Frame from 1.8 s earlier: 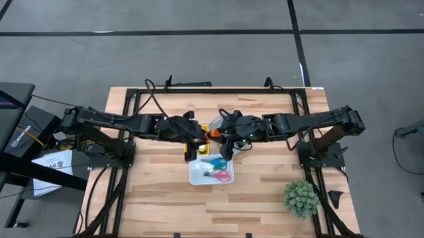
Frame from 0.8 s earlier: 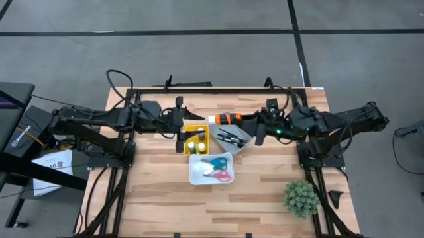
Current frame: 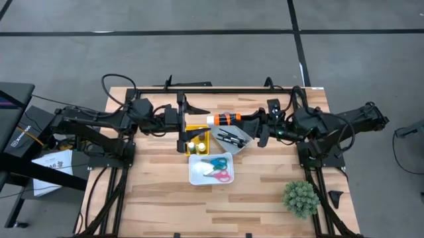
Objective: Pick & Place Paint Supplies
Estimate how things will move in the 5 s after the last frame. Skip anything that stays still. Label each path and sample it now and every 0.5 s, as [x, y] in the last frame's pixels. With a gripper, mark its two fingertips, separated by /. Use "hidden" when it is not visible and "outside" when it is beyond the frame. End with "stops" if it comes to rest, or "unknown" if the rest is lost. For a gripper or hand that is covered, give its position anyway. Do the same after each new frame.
orange paint bottle with white cap: [223, 120] [223, 120] [223, 120] [221, 114] [218, 108] [215, 102] [211, 108] [198, 117] [193, 122] [193, 126] [194, 129]
robot's left gripper: [211, 113]/[211, 128] [214, 114]/[215, 128] [214, 118]/[215, 125] [213, 123]/[213, 129] [197, 128]/[197, 134] [208, 101]/[209, 106] [210, 102]/[211, 107] [194, 113]/[195, 117] [186, 123]/[187, 127] [188, 128]/[189, 132] [189, 129]/[190, 134]
robot's right gripper: [234, 121]/[234, 118] [233, 122]/[234, 118] [233, 122]/[234, 118] [234, 118]/[235, 113] [241, 110]/[241, 104] [244, 109]/[245, 102] [245, 111]/[246, 104] stops

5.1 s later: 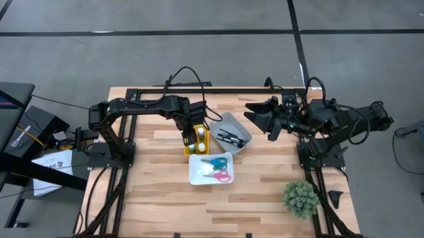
robot's left gripper: [190, 130]/[191, 134] [191, 132]/[192, 136] [191, 131]/[193, 135] [190, 131]/[192, 136] [191, 129]/[193, 135] [189, 120]/[191, 126] [183, 107]/[185, 114] [181, 112]/[181, 117] [179, 125]/[179, 125] [176, 138]/[176, 138] [172, 153]/[172, 153]
robot's right gripper: [245, 113]/[246, 105] [245, 113]/[246, 106] [245, 113]/[246, 106] [245, 114]/[245, 107] [245, 116]/[245, 108] [244, 116]/[245, 108] [245, 122]/[247, 114] [250, 119]/[253, 113] [258, 116]/[258, 116] [260, 115]/[260, 115] [260, 113]/[260, 113]

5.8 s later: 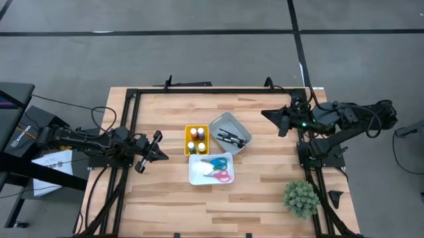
robot's right gripper: [262, 112]/[262, 112] [260, 113]/[260, 113] [260, 112]/[260, 112] [260, 113]/[260, 113] [257, 113]/[257, 113] [239, 127]/[240, 126] [231, 134]/[236, 129] [231, 138]/[235, 135] [232, 143]/[235, 140] [234, 145]/[237, 141] [237, 146]/[240, 143]

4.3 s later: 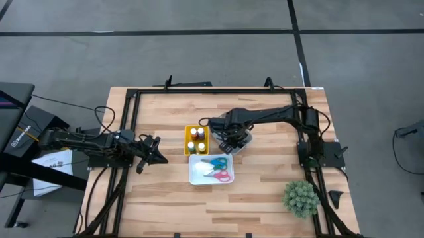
robot's right gripper: [235, 145]/[238, 142] [234, 144]/[237, 140] [237, 145]/[239, 143] [237, 143]/[238, 143] [232, 140]/[233, 140] [231, 140]/[234, 138] [221, 129]/[223, 126] [213, 154]/[213, 154] [221, 157]/[221, 157] [232, 150]/[232, 150] [253, 149]/[253, 149]

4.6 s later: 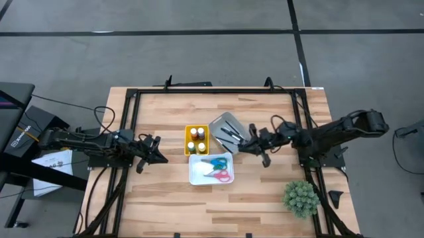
robot's left gripper: [168, 162]/[168, 162] [168, 162]/[168, 162] [168, 162]/[168, 162] [168, 162]/[168, 162] [168, 162]/[168, 162] [168, 162]/[168, 162] [168, 162]/[168, 162] [168, 162]/[168, 163] [168, 160]/[168, 160] [168, 141]/[168, 141] [167, 137]/[167, 137]
robot's right gripper: [237, 149]/[237, 149] [255, 149]/[255, 149] [259, 150]/[259, 150] [266, 151]/[266, 151] stops

